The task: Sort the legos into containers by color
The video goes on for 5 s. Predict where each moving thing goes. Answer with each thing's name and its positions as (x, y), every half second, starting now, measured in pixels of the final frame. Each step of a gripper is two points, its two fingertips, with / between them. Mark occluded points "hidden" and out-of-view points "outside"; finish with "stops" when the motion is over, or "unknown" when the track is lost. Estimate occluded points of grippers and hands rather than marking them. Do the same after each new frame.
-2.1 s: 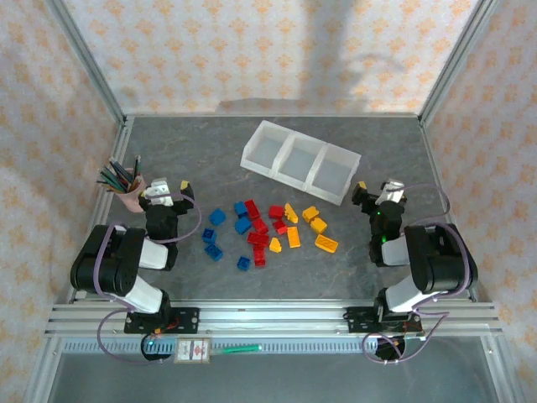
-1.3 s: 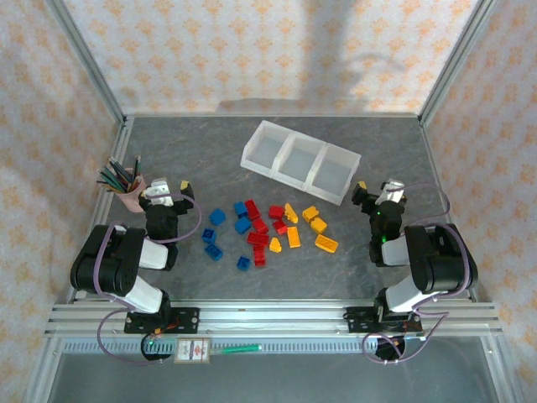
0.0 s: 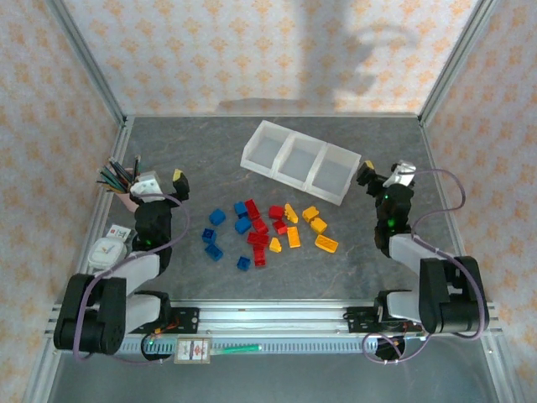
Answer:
robot's left gripper: (144, 178)/(175, 171) (149, 181)/(173, 167) (174, 187)/(196, 176) (214, 206)/(236, 201) (220, 213)/(243, 206) (218, 214)/(242, 205) (214, 214)/(238, 205) (212, 214)/(236, 205) (211, 212)/(235, 203) (197, 193)/(221, 182) (198, 183)/(223, 172)
robot's right gripper: (370, 163)/(398, 172) (365, 168)/(386, 183) (338, 167)/(361, 179) (288, 184)/(316, 186) (277, 198)/(300, 194) (270, 202)/(289, 201) (268, 209)/(283, 210) (265, 206)/(280, 207) (268, 204)/(278, 204) (266, 158)/(276, 159) (263, 139)/(274, 140)

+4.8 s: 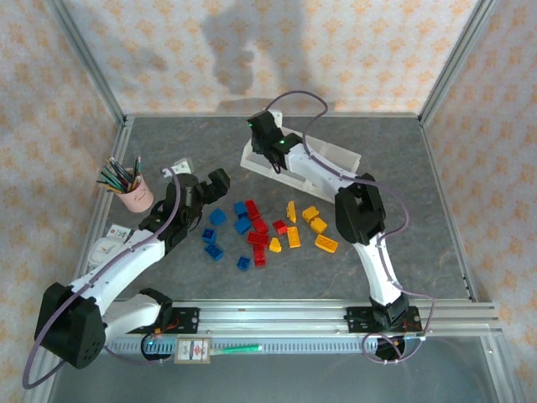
robot's left gripper: (196, 185)/(221, 173) (199, 182)/(224, 171) (200, 179)/(224, 169) (211, 205)/(234, 198) (218, 222)/(241, 215) (217, 224)/(240, 216) (216, 225)/(239, 217) (216, 224)/(239, 216) (210, 212)/(235, 204) (199, 196)/(224, 185) (199, 187)/(224, 176)
robot's right gripper: (261, 139)/(270, 140) (258, 137)/(275, 137) (259, 145)/(281, 145) (270, 186)/(293, 186) (275, 227)/(293, 224) (275, 233)/(289, 229) (275, 229)/(286, 226) (276, 227)/(284, 225) (273, 202)/(282, 200) (265, 163)/(273, 162) (261, 141)/(274, 141)

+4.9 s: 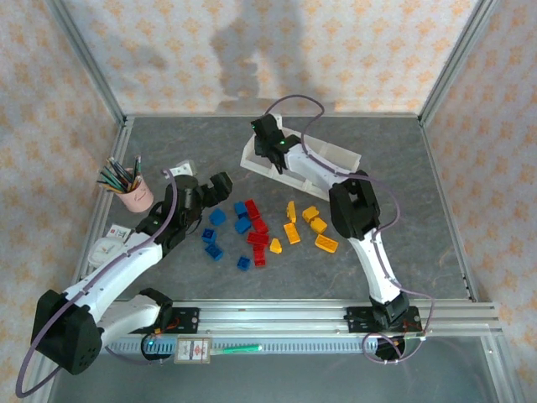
long red lego brick: (252, 209) (252, 209) (252, 209) (252, 209) hidden (253, 211) (254, 211) (256, 208) (258, 160) (263, 147) (264, 148)
robot's left gripper: (199, 188)/(224, 177) (201, 187)/(226, 176) (201, 203)/(224, 194) (195, 214)/(218, 204) (195, 215)/(218, 205) (196, 215)/(218, 205) (196, 216)/(219, 206) (196, 215)/(219, 205) (200, 201)/(223, 190) (200, 189)/(223, 178) (200, 188)/(224, 176)
robot's right gripper: (262, 144)/(274, 144) (260, 147)/(277, 146) (255, 177)/(275, 174) (250, 204)/(268, 199) (250, 215)/(267, 210) (243, 210)/(259, 206) (252, 211)/(261, 209) (254, 208)/(262, 206) (254, 157)/(262, 157) (260, 140)/(270, 140) (259, 148)/(275, 147)

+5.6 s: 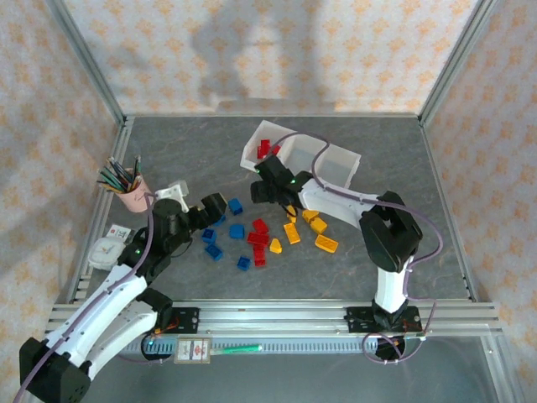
red lego brick: (260, 226) hidden hidden hidden hidden (263, 203) hidden hidden (268, 161) stops
robot's left gripper: (198, 206)/(221, 197) (192, 218)/(214, 208) (192, 222)/(214, 211) (193, 222)/(215, 211) (194, 222)/(216, 211) (200, 212)/(223, 201) (209, 197)/(232, 186) (212, 192)/(235, 182) (207, 189)/(229, 179) (195, 209)/(217, 200) (190, 223)/(212, 212)
robot's right gripper: (258, 192)/(279, 189) (249, 218)/(271, 212) (251, 225)/(268, 219) (257, 223)/(267, 220) (258, 220)/(265, 218) (258, 179)/(265, 178) (261, 142)/(268, 142) (260, 137)/(275, 137) (257, 151)/(277, 150) (256, 199)/(279, 194) (248, 235)/(271, 225)

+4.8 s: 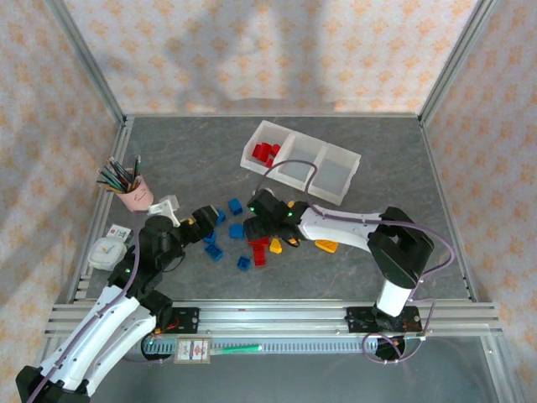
long red lego brick: (258, 238) (259, 238) (261, 238) (262, 228) (263, 212) hidden hidden hidden (279, 142) stops
robot's left gripper: (191, 220)/(213, 209) (189, 224)/(211, 213) (188, 224)/(210, 213) (188, 224)/(210, 213) (191, 223)/(213, 211) (198, 204)/(220, 193) (202, 198)/(225, 186) (203, 193)/(225, 182) (194, 208)/(215, 198) (188, 224)/(210, 213) (189, 228)/(211, 216)
robot's right gripper: (252, 228)/(275, 219) (249, 243)/(271, 230) (252, 235)/(269, 225) (256, 233)/(263, 229) (258, 205)/(266, 202) (264, 141)/(272, 141) (264, 128)/(275, 130) (263, 140)/(283, 141) (249, 194)/(271, 190) (247, 244)/(265, 238) (250, 249)/(264, 245)

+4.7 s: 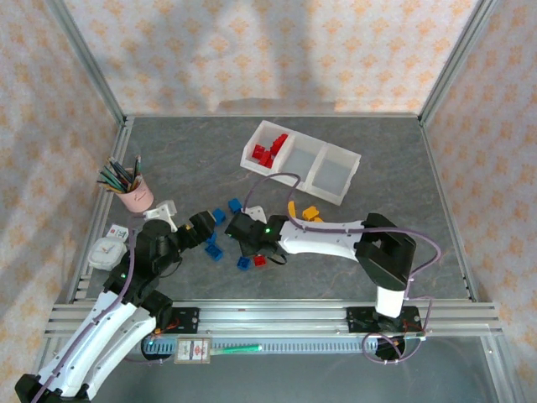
long red lego brick: (258, 255) (258, 255) (257, 255) hidden hidden hidden (263, 149) stops
robot's left gripper: (188, 226)/(210, 215) (189, 228)/(211, 217) (189, 228)/(212, 217) (192, 224)/(215, 212) (199, 207)/(222, 196) (205, 197)/(228, 185) (206, 194)/(229, 184) (211, 211)/(232, 203) (220, 223)/(241, 214) stops
robot's right gripper: (248, 245)/(264, 240) (249, 250)/(262, 245) (252, 249)/(259, 246) (253, 213)/(260, 212) (260, 150)/(268, 151) (258, 135)/(270, 136) (259, 149)/(276, 148) (274, 190)/(293, 189) (282, 204)/(299, 204) (286, 206)/(293, 206) (286, 199)/(291, 199)

